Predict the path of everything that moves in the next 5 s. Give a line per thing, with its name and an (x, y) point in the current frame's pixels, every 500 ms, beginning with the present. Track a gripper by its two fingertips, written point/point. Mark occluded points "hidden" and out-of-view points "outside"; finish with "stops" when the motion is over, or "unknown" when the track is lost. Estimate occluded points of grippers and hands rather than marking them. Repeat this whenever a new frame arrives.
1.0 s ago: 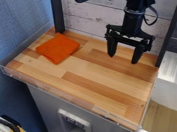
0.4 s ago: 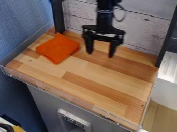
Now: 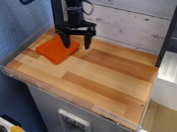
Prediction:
orange folded cloth: (58, 48) (58, 48) (58, 48) (58, 48) (58, 48) (58, 48) (58, 48) (57, 48) (57, 49) (55, 49) (52, 50)
black robot gripper: (67, 47)/(87, 49) (53, 42)/(72, 42) (53, 42)/(67, 42) (56, 44)/(64, 44) (59, 46)/(61, 46) (60, 49)/(63, 49) (61, 50)/(64, 50) (60, 51)/(63, 51) (59, 51)/(62, 52) (56, 48)/(61, 50) (51, 43)/(61, 45)

